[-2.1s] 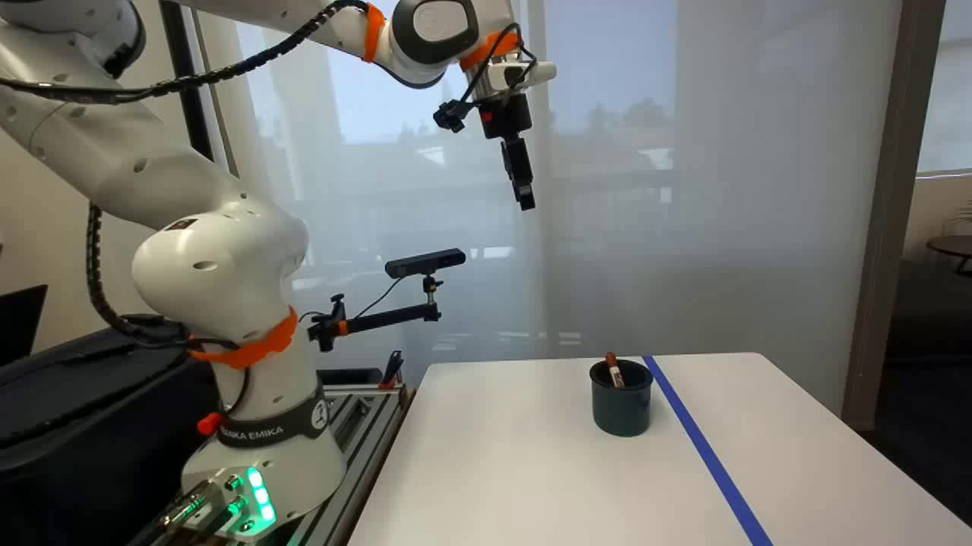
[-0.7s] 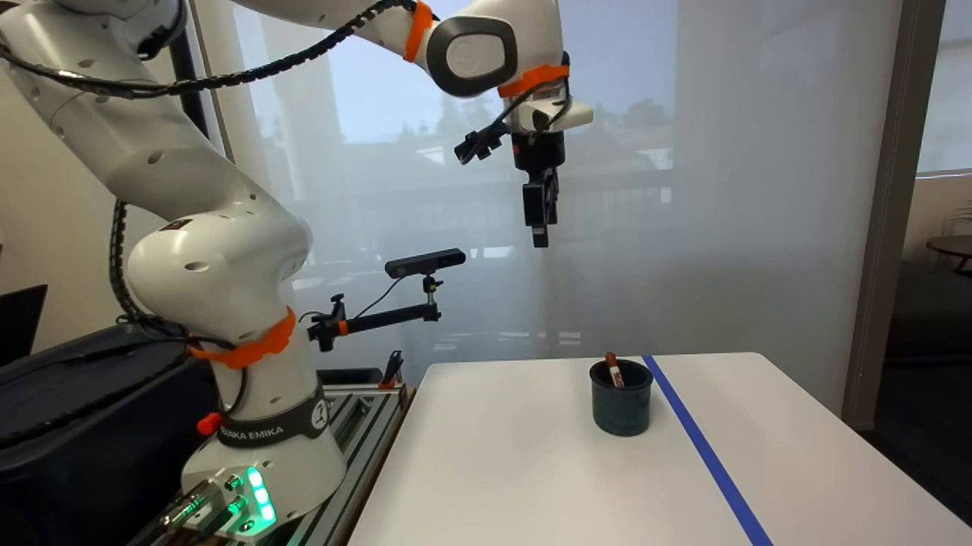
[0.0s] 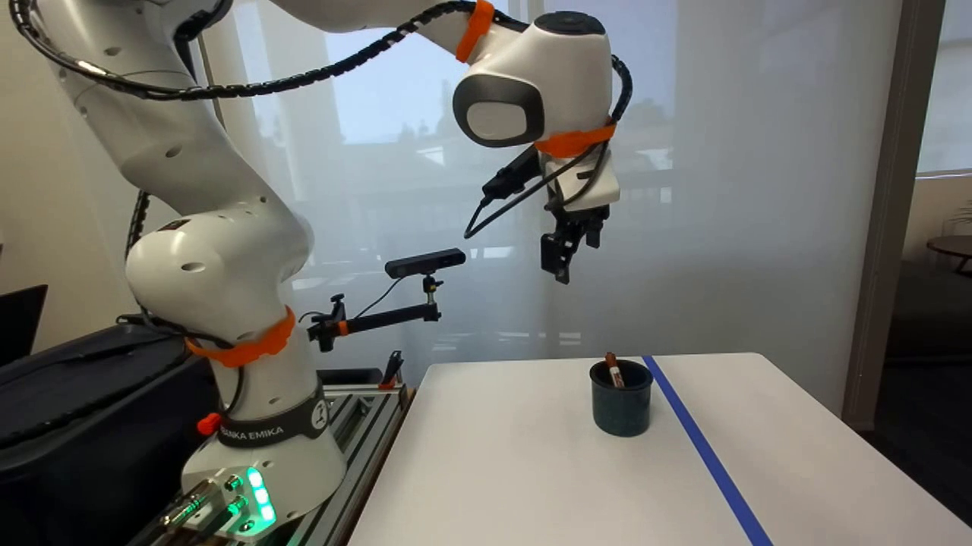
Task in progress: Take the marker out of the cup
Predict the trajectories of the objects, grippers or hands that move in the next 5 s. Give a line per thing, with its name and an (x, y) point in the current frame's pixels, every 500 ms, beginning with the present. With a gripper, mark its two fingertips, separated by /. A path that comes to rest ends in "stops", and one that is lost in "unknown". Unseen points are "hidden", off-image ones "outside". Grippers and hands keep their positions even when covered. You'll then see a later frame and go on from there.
gripper: (564, 282)/(592, 249) (568, 284)/(598, 251) (566, 297)/(604, 268) (581, 306)/(627, 283) (599, 318)/(647, 301) (602, 331)/(649, 320) (602, 343)/(645, 336) (598, 352)/(636, 347) (598, 358)/(633, 355) (594, 364)/(629, 362) (597, 366)/(630, 365)

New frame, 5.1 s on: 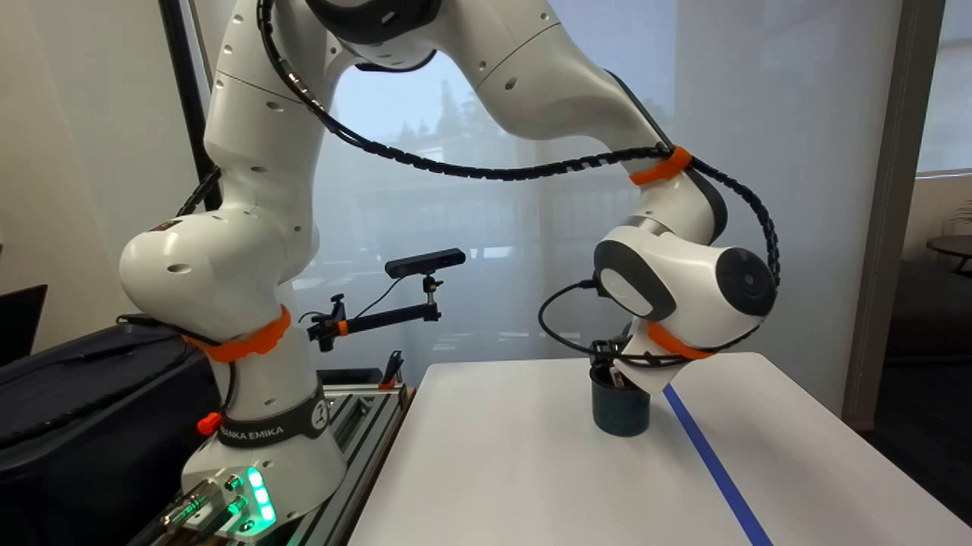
marker with red-brown cap: (618, 381) (618, 381) (618, 381) (620, 381) (623, 381) (627, 367) (610, 351) (564, 361) (547, 402) (553, 434) (563, 437)
gripper: (597, 366)/(629, 364) (596, 370)/(628, 368) (599, 374)/(629, 373) (606, 373)/(623, 372) (608, 372)/(617, 372) (616, 353)/(626, 352) (600, 326)/(610, 325) (553, 339)/(563, 339) (537, 379)/(548, 380) (541, 414)/(551, 414) (547, 427)/(562, 426)

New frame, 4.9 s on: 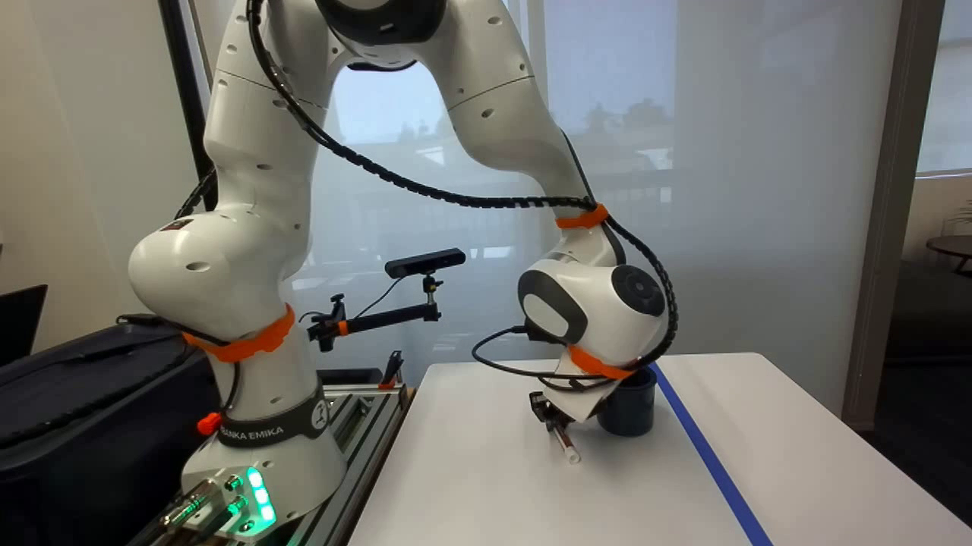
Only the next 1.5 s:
gripper: (548, 427)/(559, 426) (540, 420)/(574, 416) (537, 385)/(582, 380) (523, 343)/(571, 342)

